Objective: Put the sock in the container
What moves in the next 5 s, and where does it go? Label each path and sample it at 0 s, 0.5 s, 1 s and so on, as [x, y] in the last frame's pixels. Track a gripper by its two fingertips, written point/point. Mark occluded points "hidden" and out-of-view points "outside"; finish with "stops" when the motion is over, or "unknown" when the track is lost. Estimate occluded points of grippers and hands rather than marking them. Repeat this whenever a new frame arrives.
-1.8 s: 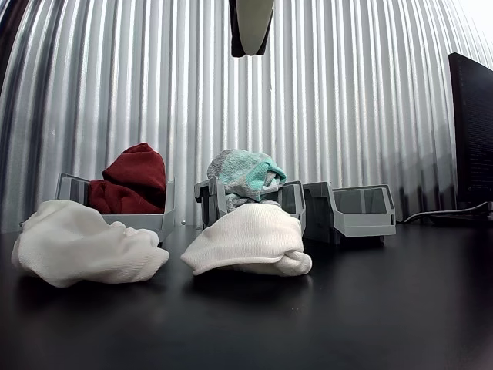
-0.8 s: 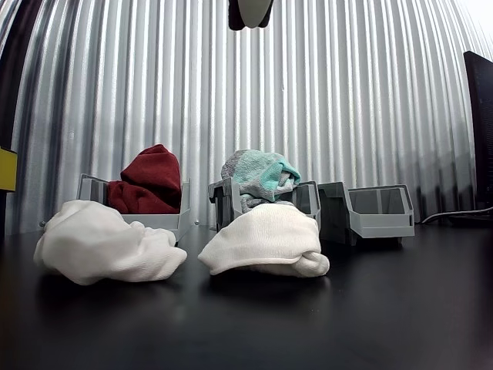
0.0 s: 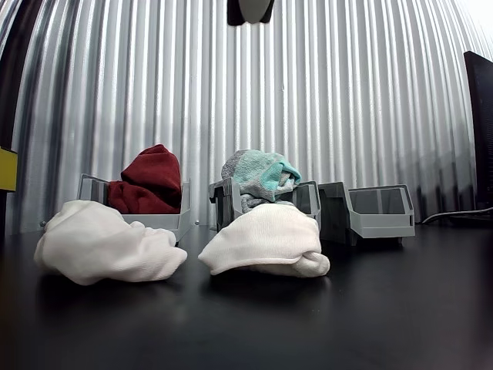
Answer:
white sock: [106, 245] [109, 245] [109, 245] [182, 242] [197, 242] [203, 242] [236, 242] [252, 242] stops
white robot gripper: [253, 22]/[240, 25] outside outside [253, 12]/[246, 15] [252, 78]/[246, 79] [251, 124]/[246, 125] [251, 148]/[246, 149] [251, 156]/[246, 157] [251, 171]/[246, 172] [251, 179]/[238, 174] [251, 179]/[232, 168]

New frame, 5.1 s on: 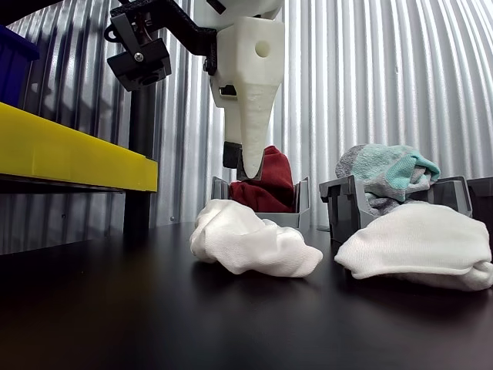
white sock: [251, 242] [251, 242] [251, 242] [259, 247] [260, 244] [257, 158] [255, 116] [253, 129] [252, 152] [251, 141] [250, 132]
white robot gripper: [251, 179]/[232, 167] [251, 227]/[232, 211] [251, 227]/[232, 211] [252, 228]/[243, 224] [252, 224]/[246, 223] [251, 142]/[246, 141] [252, 102]/[246, 103] [251, 116]/[246, 117] [250, 141]/[246, 141] [249, 134]/[246, 134] [249, 128]/[246, 128]

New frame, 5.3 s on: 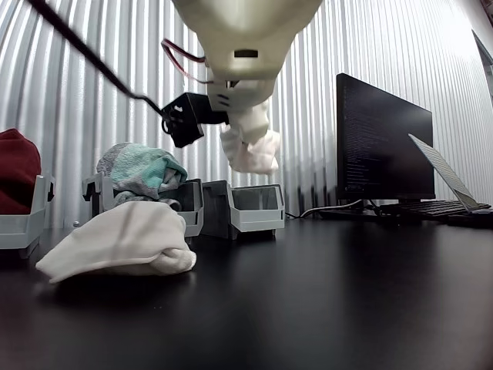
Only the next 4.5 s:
white sock: [250, 148] [247, 182] [250, 197] [270, 199] [344, 199] [390, 199] [392, 200] [380, 200] [371, 200] [369, 200]
white robot gripper: [250, 144]/[246, 143] [250, 149]/[245, 137] [249, 158]/[244, 151] [248, 143]/[244, 144] [248, 52]/[244, 53] outside outside outside outside [253, 12]/[241, 15]

